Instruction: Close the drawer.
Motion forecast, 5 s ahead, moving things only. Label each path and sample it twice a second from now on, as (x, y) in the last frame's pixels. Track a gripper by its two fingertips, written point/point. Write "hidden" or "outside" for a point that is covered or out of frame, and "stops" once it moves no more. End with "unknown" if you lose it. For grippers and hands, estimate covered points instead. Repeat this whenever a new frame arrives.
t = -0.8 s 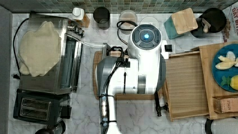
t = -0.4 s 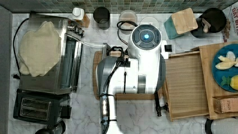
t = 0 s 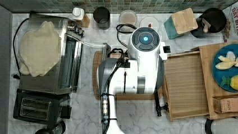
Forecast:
wooden drawer with black handle: (184, 86) (184, 86) (184, 86) (184, 86) (184, 86) (184, 86) (184, 86) (185, 86) (189, 85) (200, 83) (211, 82)
gripper: (139, 64)/(136, 62) (137, 68)/(134, 67) (133, 70)/(130, 70) (134, 74)/(131, 73) (136, 76)/(133, 76) (142, 78)/(139, 78) (145, 84)/(142, 84) (150, 82)/(146, 83) (158, 83)/(155, 84) (171, 81)/(168, 82) (189, 80)/(186, 80)

